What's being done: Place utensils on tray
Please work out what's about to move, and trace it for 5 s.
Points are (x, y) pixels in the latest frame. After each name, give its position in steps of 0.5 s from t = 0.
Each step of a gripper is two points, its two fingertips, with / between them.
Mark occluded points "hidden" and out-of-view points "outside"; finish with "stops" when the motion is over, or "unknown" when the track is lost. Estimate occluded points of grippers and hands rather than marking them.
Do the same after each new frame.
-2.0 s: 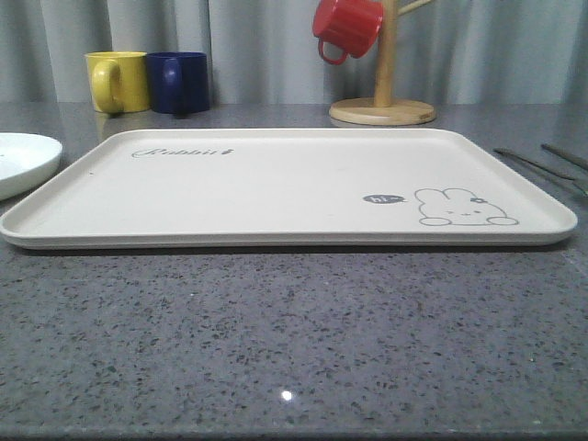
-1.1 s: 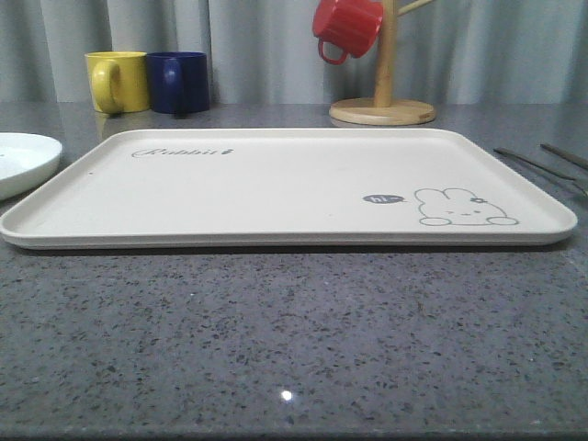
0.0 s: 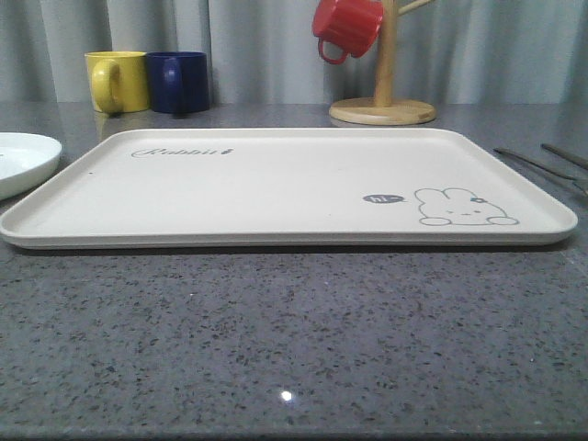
white round plate: (25, 164) (25, 164) (26, 165) (27, 166) (15, 93) (70, 52) (184, 134) (197, 172) (198, 181) stops
robot's left gripper: outside outside outside outside outside outside (73, 53)/(74, 52) (85, 95)/(90, 93) (65, 17)/(93, 4) outside outside

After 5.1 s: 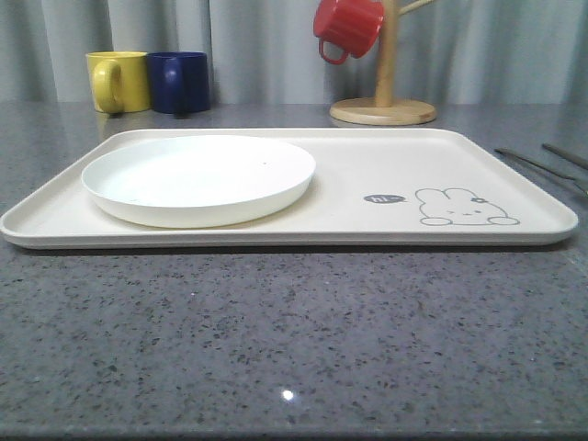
metal fork: (548, 170) (548, 170) (548, 170) (548, 170) (548, 170) (548, 170) (548, 170) (545, 136) (540, 78) (402, 132) (373, 174)
robot's right gripper: outside outside outside outside outside (556, 94)/outside (528, 162)/(576, 166) (544, 167)/(550, 167) (510, 61)/(516, 62) (379, 108)/(385, 109) (350, 148)/(356, 149)

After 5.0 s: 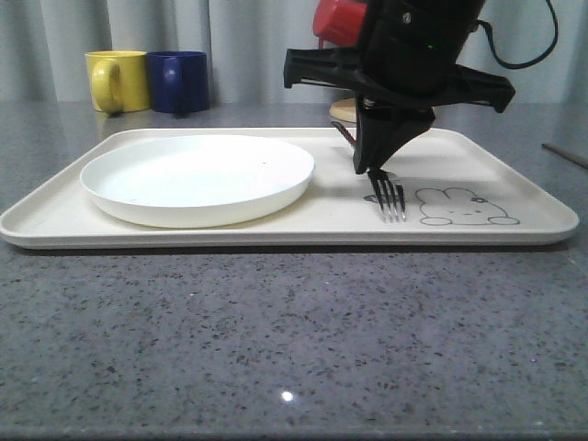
pair of metal chopsticks: (568, 156) (568, 156) (568, 156) (568, 156) (569, 134) (570, 112) (548, 100) (432, 133) (413, 185) stops
robot's right gripper: (350, 148)/(356, 149) (333, 156)/(371, 162) (448, 59)/(493, 62) outside (582, 160)/outside outside (583, 82)/outside (409, 107)/(422, 109) (389, 163)/(400, 165) (386, 148)/(418, 152) (586, 62)/outside

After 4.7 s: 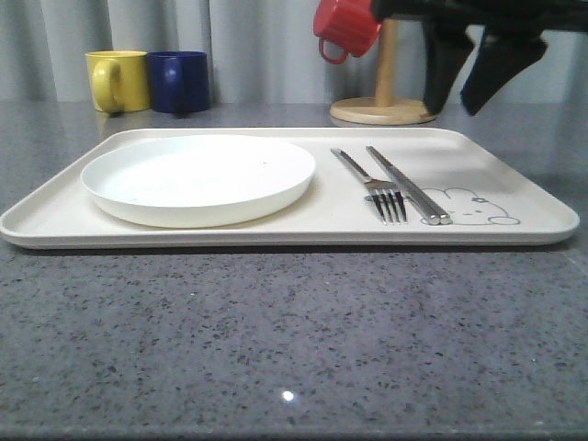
metal spoon: hidden hidden hidden hidden hidden (551, 109) (484, 162) (468, 183) stops
robot's right gripper: (421, 88)/(454, 91) outside outside outside outside (550, 82)/(556, 83) (441, 138)/(447, 138) (431, 158)/(450, 161) (453, 92)/(485, 97) outside outside

